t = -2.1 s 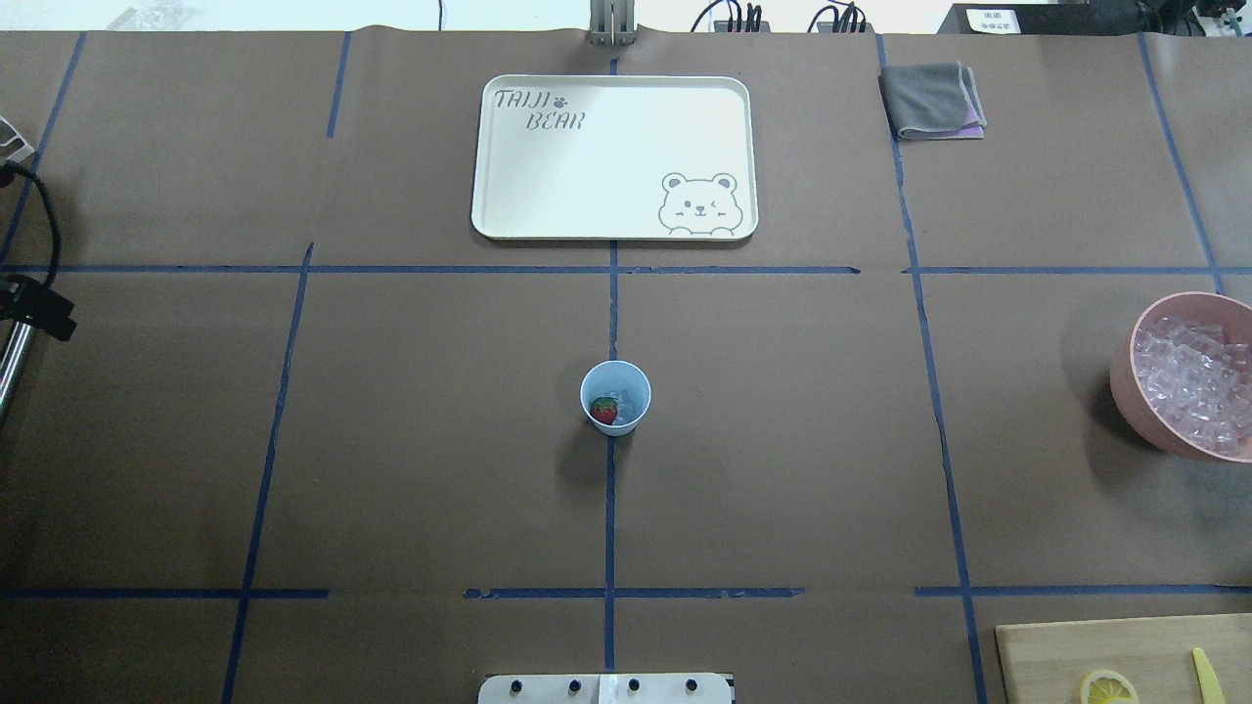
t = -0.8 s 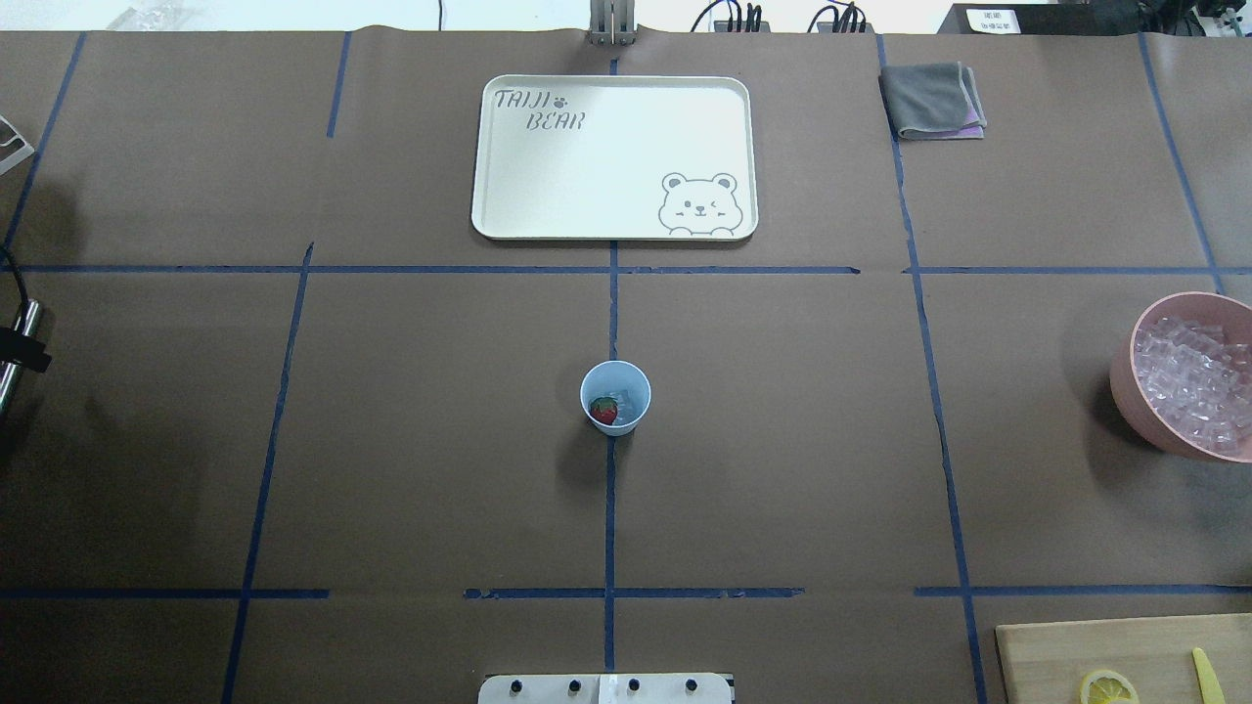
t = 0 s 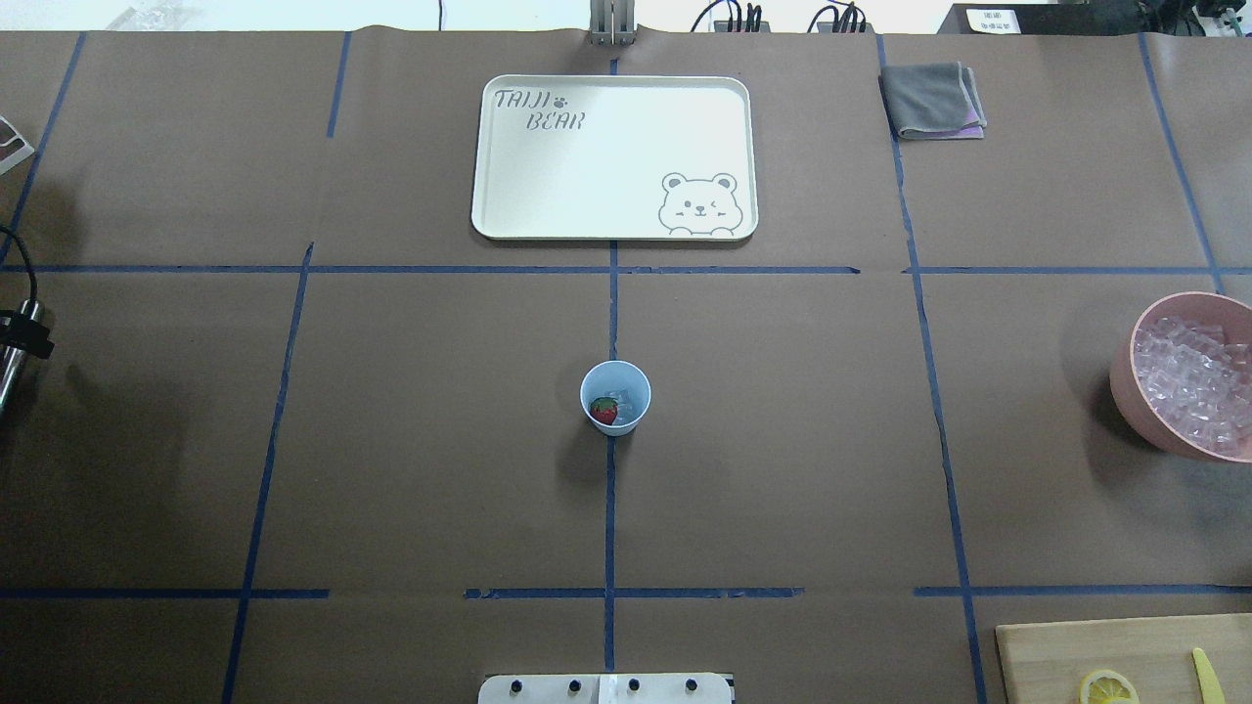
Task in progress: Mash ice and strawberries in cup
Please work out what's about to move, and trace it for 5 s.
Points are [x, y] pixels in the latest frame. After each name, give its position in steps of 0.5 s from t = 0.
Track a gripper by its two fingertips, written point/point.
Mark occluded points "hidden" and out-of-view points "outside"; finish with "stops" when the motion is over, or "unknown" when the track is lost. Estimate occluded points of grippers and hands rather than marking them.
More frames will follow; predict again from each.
steel muddler with black tip: [10, 370] [10, 369] [11, 363] [20, 314] [77, 202] [161, 102] [254, 93] [372, 172] [494, 262] [577, 324] [598, 338]
robot's left gripper: outside/[46, 351] outside/[43, 355] [5, 349]/[31, 353] [20, 296]/[40, 299] [80, 168]/[98, 175] [172, 71]/[187, 81] [344, 75]/[352, 96] [446, 153]/[451, 178] [549, 257]/[555, 284] [587, 302]/[597, 328] [608, 300]/[619, 324]

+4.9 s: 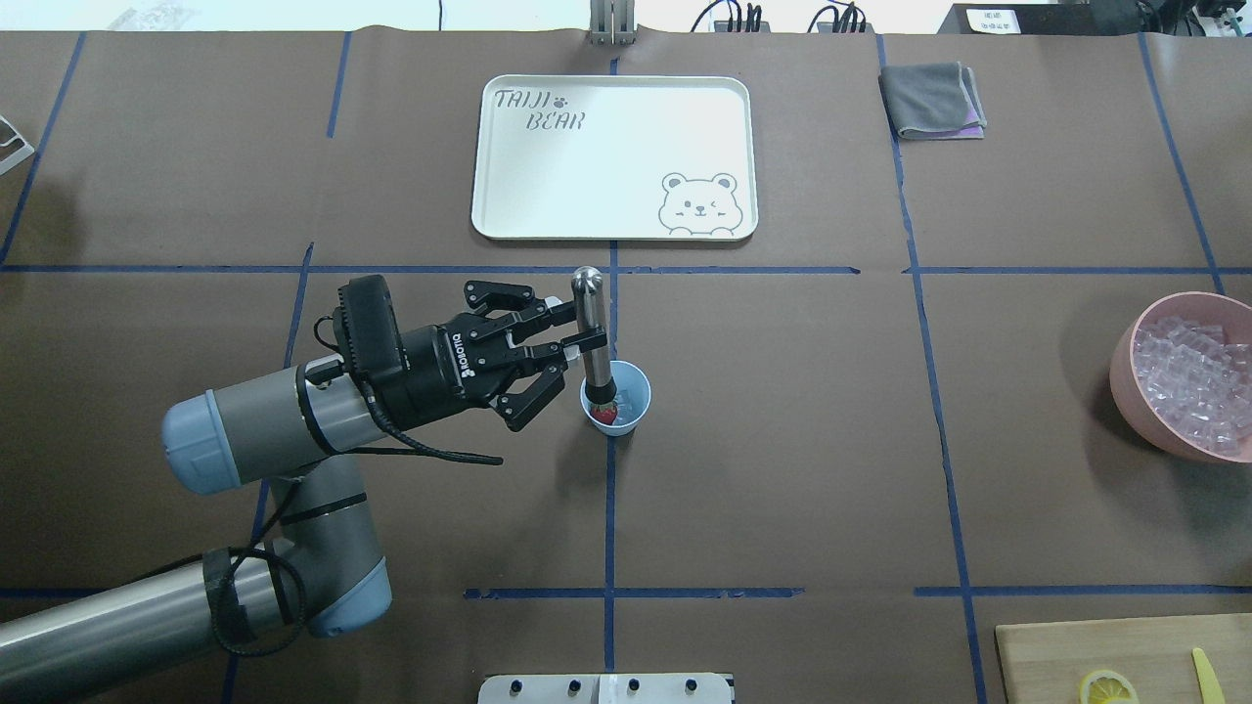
steel muddler with black tip: [595, 338] [605, 341] [608, 356] [612, 362] [621, 350] [624, 313] [613, 272] [461, 261] [291, 253] [125, 244] [19, 235]
robot's left gripper: [606, 301]/[617, 326] [608, 309]/[619, 332] [614, 332]/[624, 354] [617, 336]/[627, 358] [627, 321]/[638, 344] [634, 271]/[647, 295] [626, 244]/[643, 266] [535, 244]/[552, 264] [365, 250]/[381, 268] [142, 211]/[163, 226] outside/[20, 253]

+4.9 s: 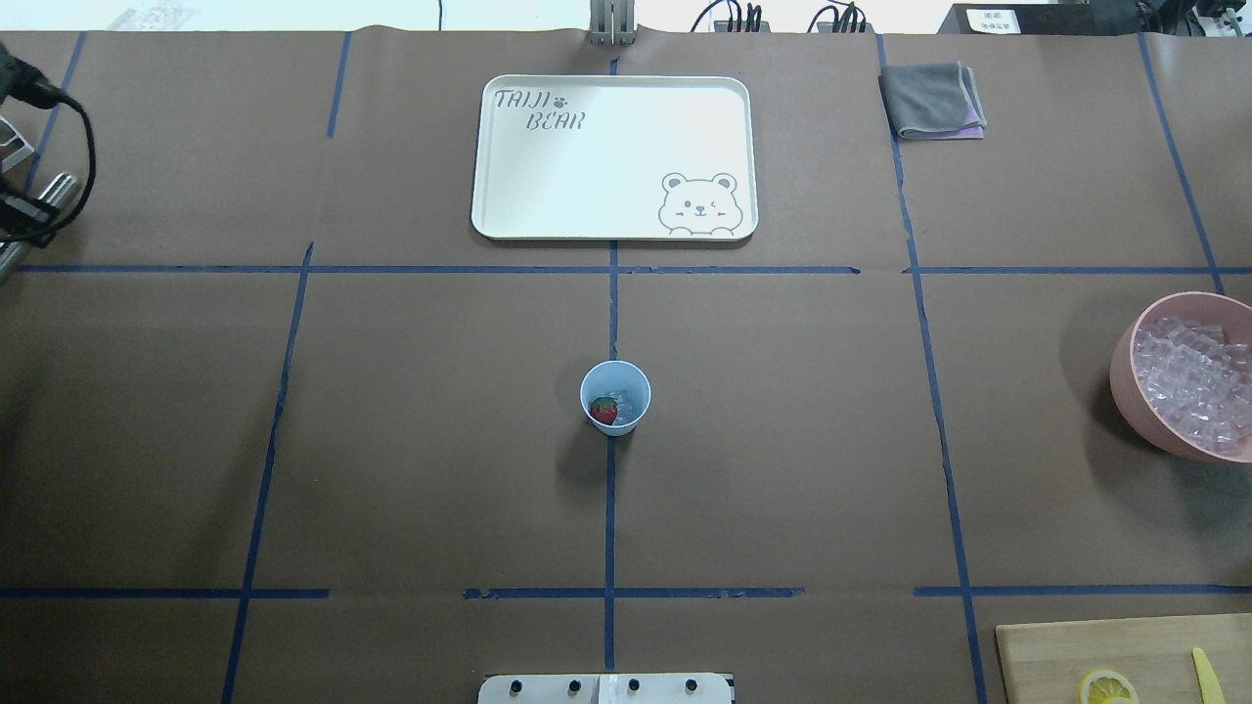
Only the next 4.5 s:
steel muddler with black tip: [25, 231] [4, 247] hidden hidden hidden [21, 366] stops
robot's left gripper: [21, 226]/[45, 238] outside outside outside/[15, 327] [5, 337]/[29, 340] outside/[48, 343] outside/[32, 331] outside outside outside

